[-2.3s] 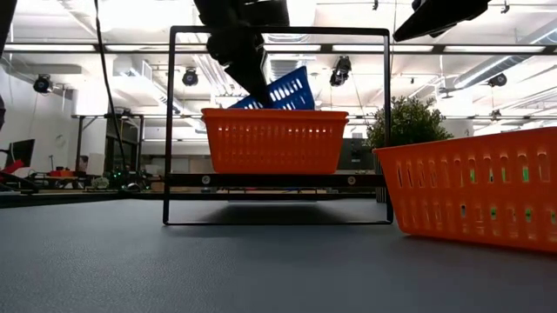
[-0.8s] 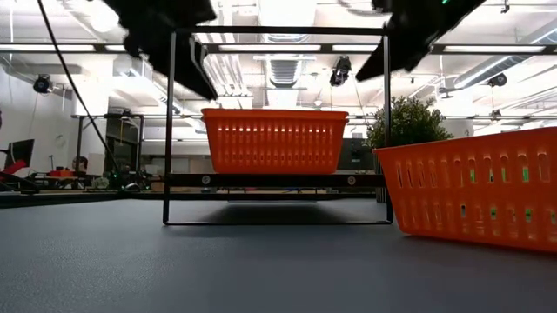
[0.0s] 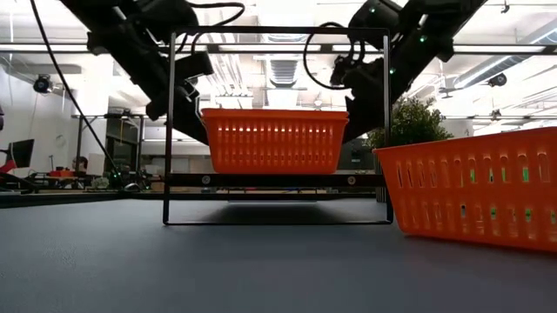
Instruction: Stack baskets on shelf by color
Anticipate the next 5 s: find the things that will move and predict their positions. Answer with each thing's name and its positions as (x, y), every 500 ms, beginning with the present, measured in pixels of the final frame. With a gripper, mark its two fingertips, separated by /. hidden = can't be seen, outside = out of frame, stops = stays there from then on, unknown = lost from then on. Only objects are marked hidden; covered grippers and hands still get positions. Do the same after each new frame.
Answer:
green plastic basket: (515, 193) (515, 193) (515, 193) (515, 193) (515, 193) (515, 193) (515, 193) (514, 190) (481, 126) (406, 43) (307, 47)
robot's left gripper: (210, 140)/(209, 142) (218, 140)/(218, 141) (211, 125)/(211, 125) (226, 85)/(228, 83) (226, 82)/(227, 80) (227, 76)/(229, 74) (228, 73)/(229, 71) (232, 58)/(234, 56) (225, 45)/(226, 42) (213, 24)/(214, 21) (195, 15)/(196, 13)
robot's right gripper: (332, 144)/(332, 144) (323, 145)/(323, 145) (348, 118)/(348, 118) (382, 86)/(382, 86) (470, 125)/(470, 125) (505, 142)/(512, 147) (513, 169)/(517, 168) (524, 205)/(524, 203) (489, 120)/(489, 120) (388, 40)/(388, 40) (297, 42)/(297, 42)

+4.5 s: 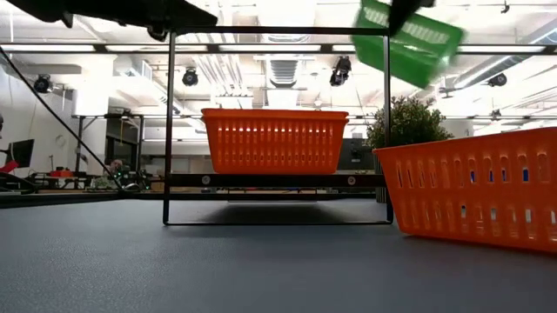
green plastic basket: (406, 43) (307, 47) (282, 98) (275, 115) hidden hidden hidden hidden hidden hidden hidden
robot's left gripper: (213, 24)/(214, 21) (195, 15)/(196, 13) (190, 15)/(191, 12) (189, 13)/(190, 10) (189, 13)/(190, 10) (191, 15)/(192, 12) (201, 71)/(202, 71) (215, 141)/(215, 141) (229, 148)/(229, 148) (225, 146)/(225, 146) (212, 92)/(212, 92)
robot's right gripper: (388, 40)/(388, 40) (297, 42)/(297, 42) (274, 97)/(274, 97) (274, 114)/(274, 114) (273, 117)/(274, 117) (272, 101)/(272, 101) (312, 94)/(312, 94) (327, 137)/(327, 137) (319, 150)/(319, 150) (322, 142)/(322, 142) (361, 80)/(361, 80)

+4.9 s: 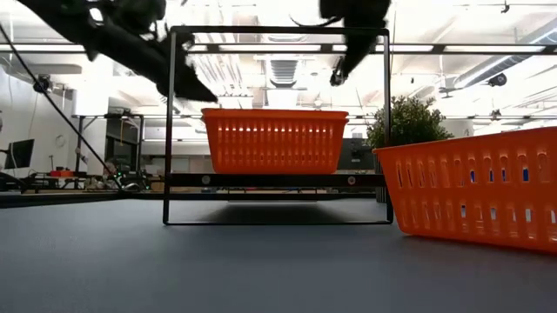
blue plastic basket: (487, 181) (487, 181) (487, 181) (485, 180) (472, 179) (459, 177) (394, 104) (322, 77) (283, 93) (271, 114) hidden
robot's left gripper: (215, 101)/(215, 101) (207, 67)/(207, 67) (210, 73)/(210, 73) stops
robot's right gripper: (343, 77)/(343, 77) (439, 117)/(439, 117) (464, 138)/(471, 138) (443, 167)/(451, 166) (446, 187)/(450, 184) (440, 176)/(440, 176) (367, 78)/(367, 78) (304, 57)/(304, 57) (268, 79)/(268, 79) (260, 84)/(263, 85) (265, 86)/(265, 87)

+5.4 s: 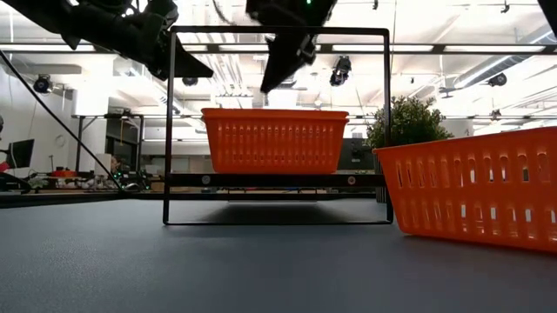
orange plastic basket: (492, 190) (492, 190) (492, 190) (492, 190) (492, 190) (492, 190) (492, 190) (490, 189) (476, 114) (424, 4) (331, 6)
robot's left gripper: (210, 73)/(210, 73) (210, 71)/(210, 71) (210, 68)/(210, 68) (211, 68)/(211, 68) (211, 62)/(211, 62) (208, 50)/(208, 50) (205, 44)/(205, 44) (204, 44)/(204, 44) (204, 44)/(204, 44) (205, 42)/(205, 42) (201, 39)/(201, 39)
robot's right gripper: (265, 91)/(265, 91) (275, 20)/(275, 20) outside outside outside outside/(553, 33) (458, 69)/(474, 88) (497, 169)/(507, 173) outside outside outside

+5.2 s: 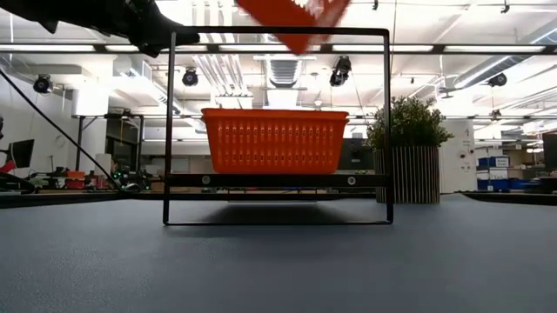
orange plastic basket: (294, 7) (297, 66) (292, 80) (278, 90) (276, 104) (275, 118) (275, 133) stops
robot's left gripper: (197, 38)/(197, 38) (193, 38)/(193, 38) (194, 39)/(194, 39) (196, 32)/(196, 32) (197, 31)/(197, 31) (196, 31)/(196, 31) (193, 35)/(193, 35) (148, 19)/(148, 19) (160, 47)/(160, 47) (199, 135)/(199, 135) (226, 153)/(226, 153)
robot's right gripper: outside (298, 46)/(298, 46) (296, 58)/(296, 60) (291, 26)/(290, 30) (260, 60)/(260, 60) (245, 57)/(245, 57) (256, 8)/(256, 8) (327, 10)/(327, 10) (385, 4)/(385, 4) outside outside

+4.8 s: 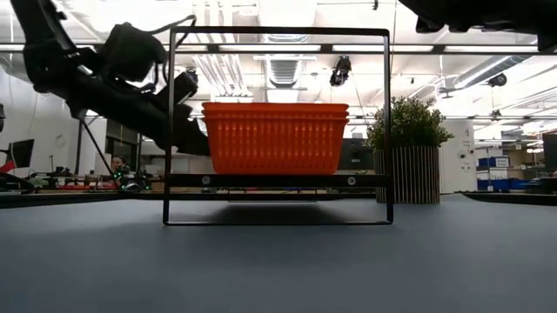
robot's left gripper: (221, 152)/(221, 152) (218, 153)/(218, 153) (175, 78)/(175, 78) (144, 73)/(144, 73) (139, 60)/(139, 60) (142, 71)/(142, 71) (144, 80)/(144, 80) (146, 87)/(146, 87) stops
robot's right gripper: outside outside (402, 43)/(402, 43) (421, 54)/(421, 54) (449, 11)/(449, 11) (443, 23)/(443, 23) (437, 35)/(437, 36) stops

